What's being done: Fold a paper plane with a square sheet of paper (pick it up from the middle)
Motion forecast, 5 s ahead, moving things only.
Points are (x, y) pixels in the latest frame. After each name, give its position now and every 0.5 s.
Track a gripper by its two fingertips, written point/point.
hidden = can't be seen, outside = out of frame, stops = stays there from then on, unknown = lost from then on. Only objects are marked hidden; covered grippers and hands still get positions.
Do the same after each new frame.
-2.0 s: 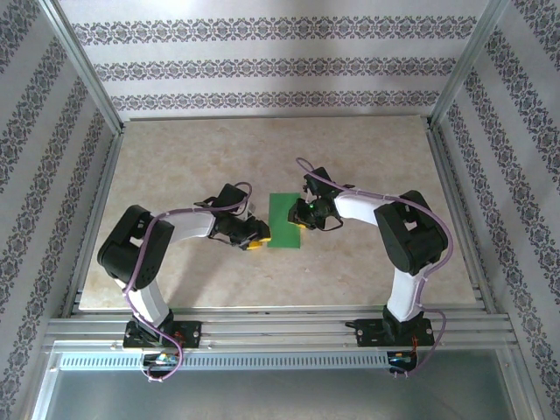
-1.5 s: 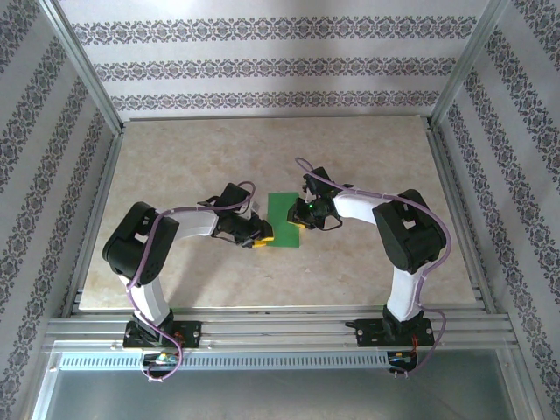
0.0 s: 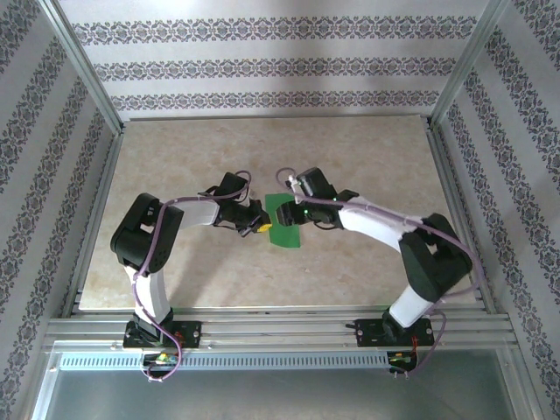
robot's left gripper: (270, 226)/(271, 226) (271, 221)/(272, 221) (271, 221)/(272, 221) (271, 222)/(272, 221) (246, 205)/(255, 197) (269, 215)/(273, 213) (268, 218)/(270, 216) stops
robot's right gripper: (281, 216)/(296, 212) (275, 247)/(286, 234) (274, 235)/(281, 227) (279, 231)/(280, 229) (276, 235)/(276, 235) (269, 245)/(270, 244) (271, 239)/(272, 238) (277, 235)/(278, 234) stops

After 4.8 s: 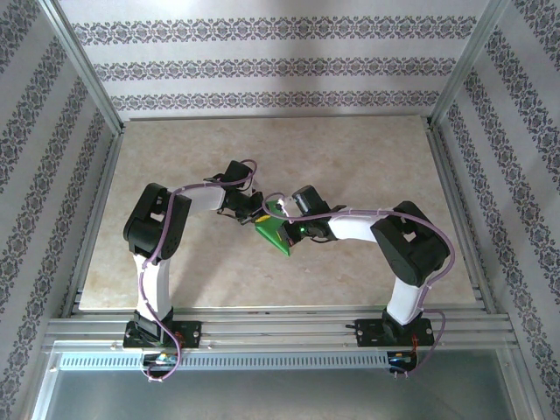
robot's left gripper: (268, 218)/(269, 217) (268, 218)/(269, 217) (268, 218)/(269, 217) (267, 217)/(269, 215) (259, 224)/(260, 223) (271, 230)/(272, 229) stops
robot's right gripper: (280, 234)/(280, 234) (279, 234)/(280, 233) (280, 234)/(280, 234) (280, 234)/(281, 234) (280, 234)/(281, 234) (280, 234)/(281, 233) (280, 234)/(280, 233) (280, 234)/(280, 233) (279, 234)/(281, 233) (279, 214)/(285, 213) (274, 238)/(275, 238)

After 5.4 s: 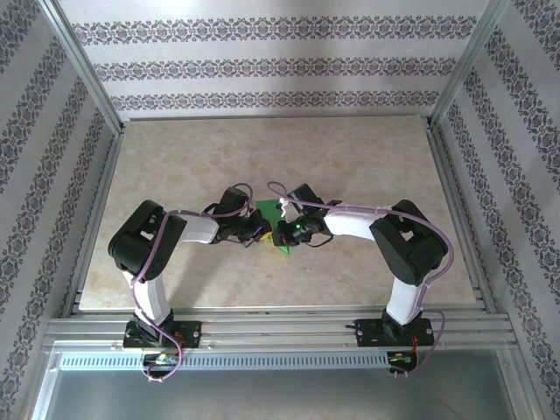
robot's left gripper: (272, 234)/(272, 233) (272, 233)/(272, 233) (272, 233)/(272, 233) (272, 233)/(272, 233) (272, 233)/(272, 233) (273, 232)/(275, 231) (275, 240)/(276, 240) (267, 235)/(268, 235) (256, 227)/(257, 226) (241, 214)/(246, 212) (245, 233)/(252, 227)
robot's right gripper: (273, 244)/(274, 244) (275, 249)/(276, 249) (276, 250)/(277, 250) (285, 257)/(286, 257) (280, 249)/(281, 249) (281, 249)/(281, 249) (279, 249)/(280, 249) (279, 248)/(279, 248) (279, 248)/(279, 248) (270, 233)/(274, 232) (270, 226)/(275, 226)

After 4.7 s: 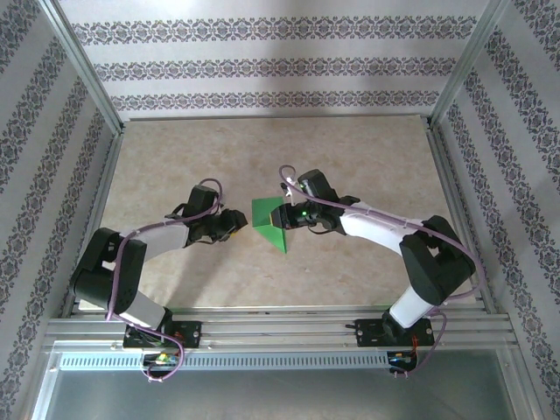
robot's left gripper: (240, 229)/(246, 224) (250, 234)/(256, 229) (253, 231)/(257, 228) (252, 229)/(256, 225) (255, 230)/(259, 226) (256, 230)/(258, 228) (256, 230)/(258, 228) (256, 229)/(258, 227) (257, 226)/(260, 223) (260, 228)/(261, 227) (256, 217)/(257, 217)
robot's right gripper: (271, 220)/(275, 220) (272, 229)/(277, 228) (276, 232)/(281, 232) (276, 232)/(281, 232) (276, 232)/(280, 232) (276, 232)/(280, 232) (276, 232)/(280, 232) (276, 232)/(280, 232) (275, 232)/(279, 232) (275, 232)/(278, 232) (277, 213)/(286, 209)

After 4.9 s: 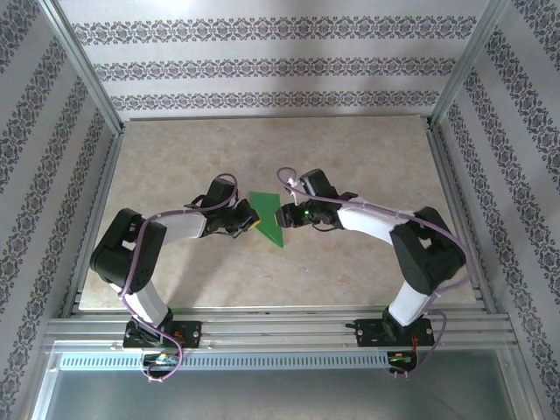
green paper sheet: (266, 214) (245, 208) (243, 212) (242, 213) (242, 213) (242, 213) (241, 217) (242, 219) stops
robot's left gripper: (259, 222)/(259, 221) (246, 213)/(247, 212) (246, 216)/(246, 215) (246, 216)/(247, 216) (246, 218)/(246, 217) (246, 218)/(246, 218) (243, 220)/(247, 215) (221, 222)/(227, 214) (233, 235)/(234, 233) (241, 231)/(242, 230) (243, 232)/(244, 231)
robot's right gripper: (277, 220)/(286, 218) (264, 224)/(273, 215) (259, 239)/(265, 229) (258, 232)/(264, 222) (255, 231)/(261, 223) (257, 228)/(261, 223) (258, 227)/(259, 225) (259, 232)/(261, 230) (260, 231)/(261, 229) (264, 232)/(265, 230) (262, 235)/(265, 230)

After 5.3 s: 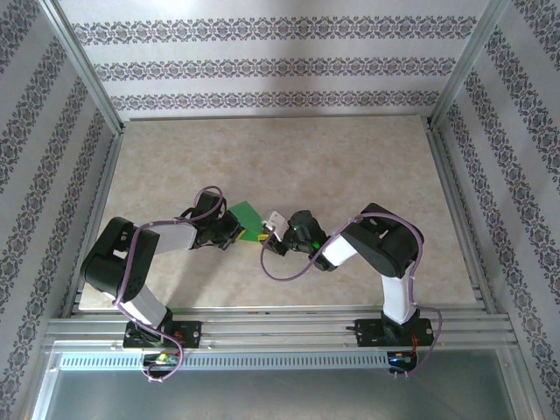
green paper sheet: (245, 223) (245, 224) (246, 224) (248, 224) (252, 222) stops
robot's left gripper: (243, 232)/(244, 231) (243, 233)/(243, 232) (241, 232)/(243, 230) (241, 224)/(247, 218) (247, 225)/(252, 220) (247, 230)/(253, 225) (247, 230)/(254, 224) stops
robot's right gripper: (259, 237)/(264, 230) (259, 235)/(263, 229) (261, 234)/(262, 232) (261, 231)/(263, 229) (262, 232)/(264, 231) (262, 231)/(264, 231) (262, 230)/(265, 229) (265, 228)/(268, 227) (265, 228)/(268, 227) (264, 228)/(267, 227) (265, 220)/(270, 219)

